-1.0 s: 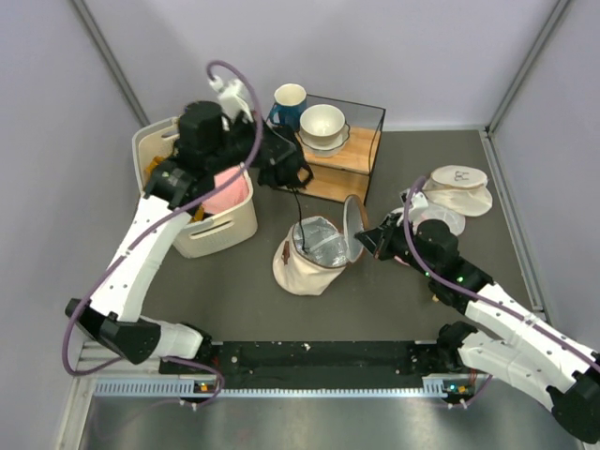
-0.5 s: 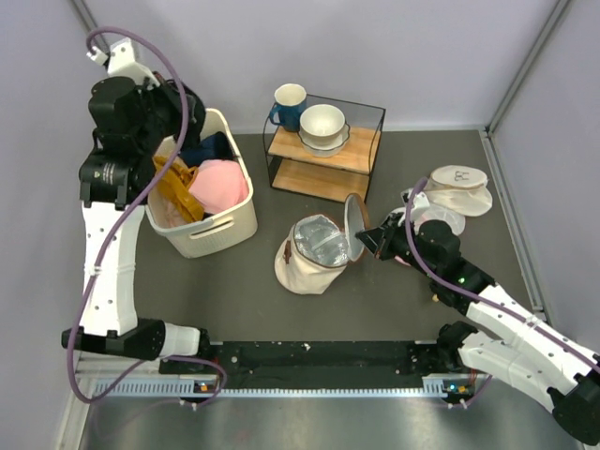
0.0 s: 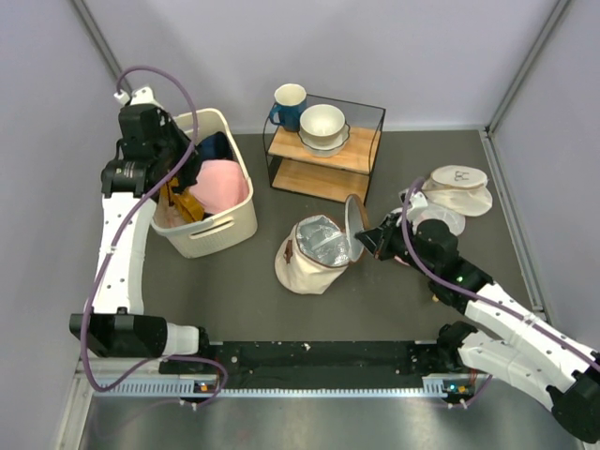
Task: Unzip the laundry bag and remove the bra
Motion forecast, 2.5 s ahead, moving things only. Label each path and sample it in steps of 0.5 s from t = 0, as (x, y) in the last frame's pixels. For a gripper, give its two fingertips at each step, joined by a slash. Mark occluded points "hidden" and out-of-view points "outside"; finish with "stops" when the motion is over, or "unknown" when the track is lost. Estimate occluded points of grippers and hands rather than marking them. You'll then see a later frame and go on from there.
black bra: (178, 159) (194, 203) stops
cream laundry bag with silver lining: (318, 252) (319, 251) (299, 261) (286, 271) (290, 265) (296, 247)
robot's left gripper: (190, 147)/(190, 147) (191, 180)/(221, 168) (197, 166)/(226, 158) (200, 163)/(229, 155) (208, 180)/(235, 171) (209, 182)/(237, 173)
robot's right gripper: (358, 233)/(358, 233) (357, 232)/(357, 232) (344, 227)/(345, 227) (314, 234)/(338, 224) (375, 209)/(409, 212) (378, 210)/(412, 214)

